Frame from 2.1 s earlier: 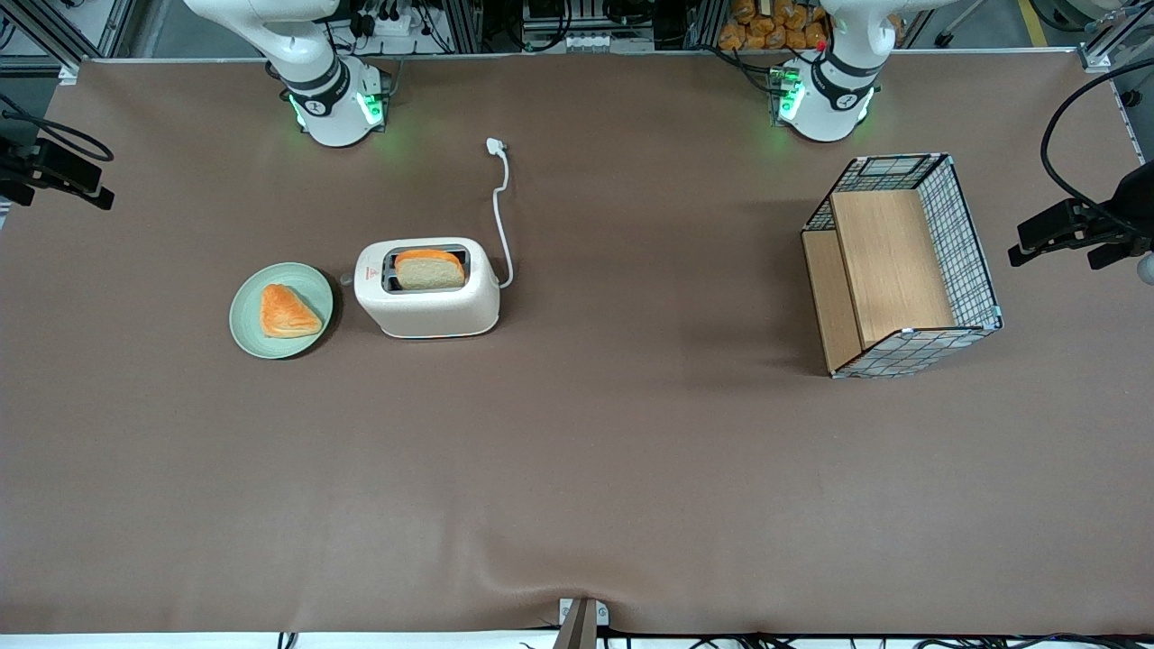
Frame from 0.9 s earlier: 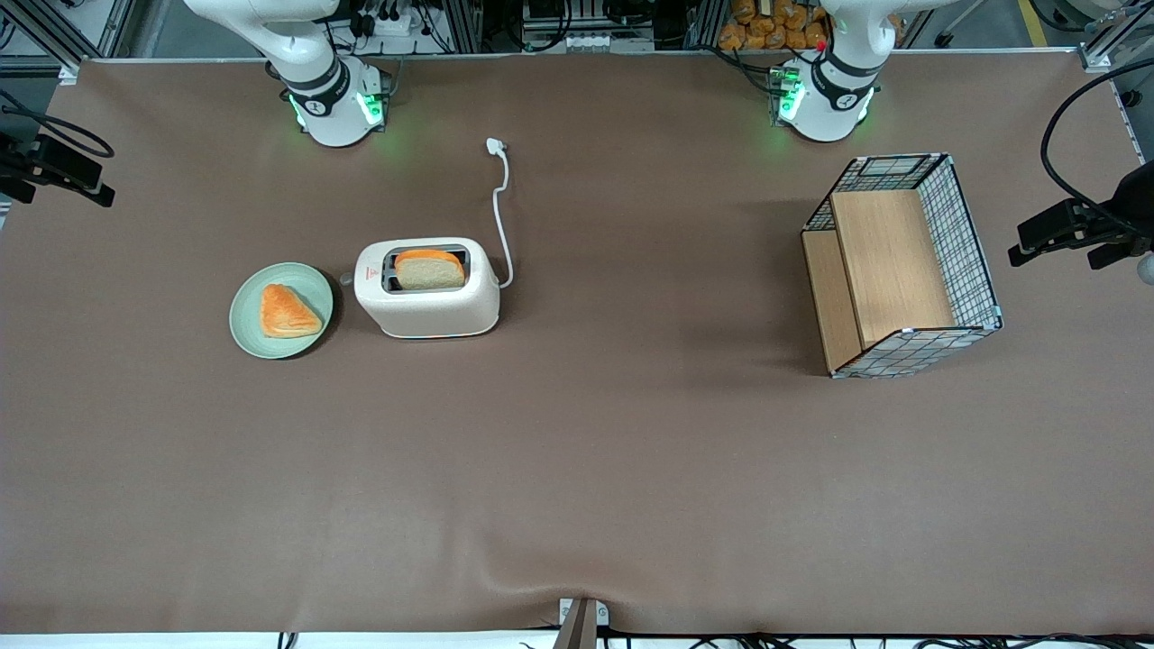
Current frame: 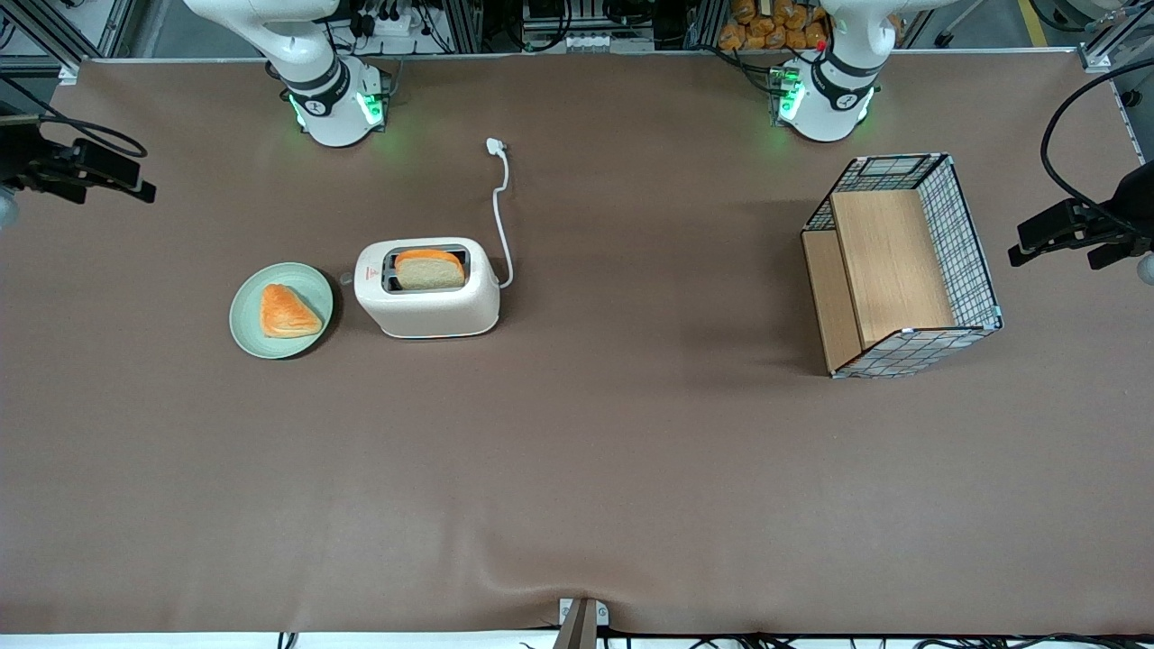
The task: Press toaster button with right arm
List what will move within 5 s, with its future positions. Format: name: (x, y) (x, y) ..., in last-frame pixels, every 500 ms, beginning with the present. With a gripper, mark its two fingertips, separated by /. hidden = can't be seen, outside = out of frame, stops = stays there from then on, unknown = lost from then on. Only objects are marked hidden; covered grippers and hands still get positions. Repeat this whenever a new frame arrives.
gripper: (90, 198)/(153, 196) (153, 197)/(207, 191) (255, 207)/(287, 201) (317, 230)/(327, 229) (341, 241)/(342, 241) (350, 259)/(351, 259) (348, 273)/(348, 273) (353, 279)/(354, 279) (359, 286)/(360, 286) stops

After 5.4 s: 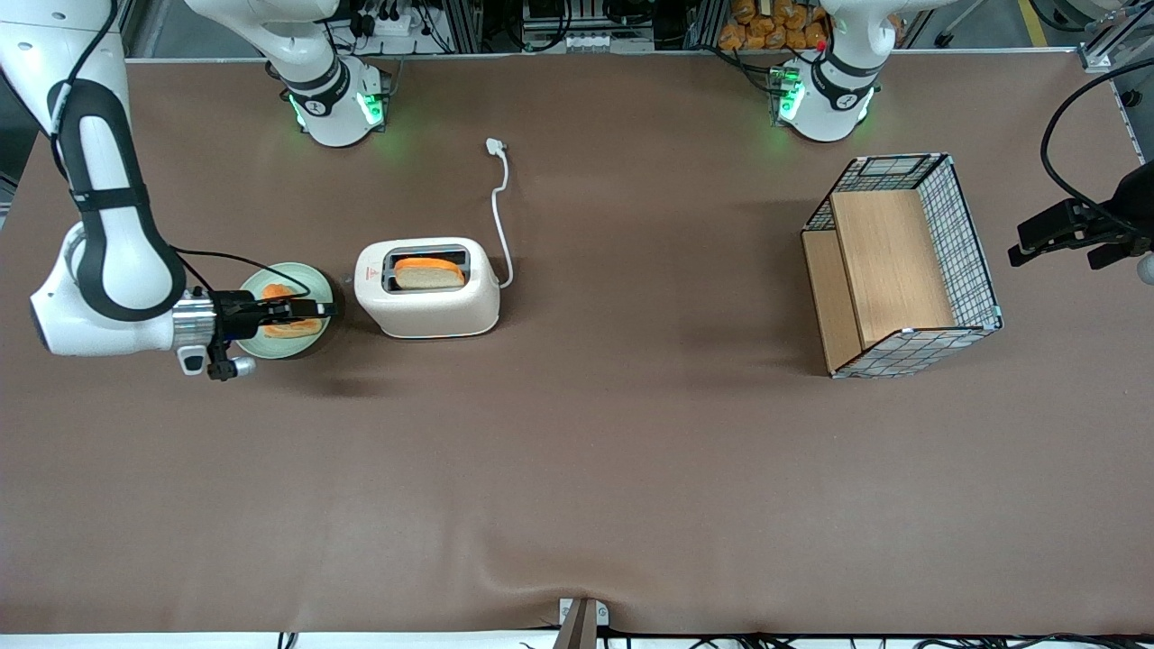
gripper: (330, 310)/(337, 308) (271, 329)/(302, 316) (193, 326)/(234, 308) (137, 304)/(189, 289) (105, 296)/(168, 284) (39, 281)/(115, 271) (35, 280)/(111, 272) (56, 272)/(126, 272) (65, 249)/(132, 254) (58, 225)/(126, 229) (50, 222)/(120, 224)

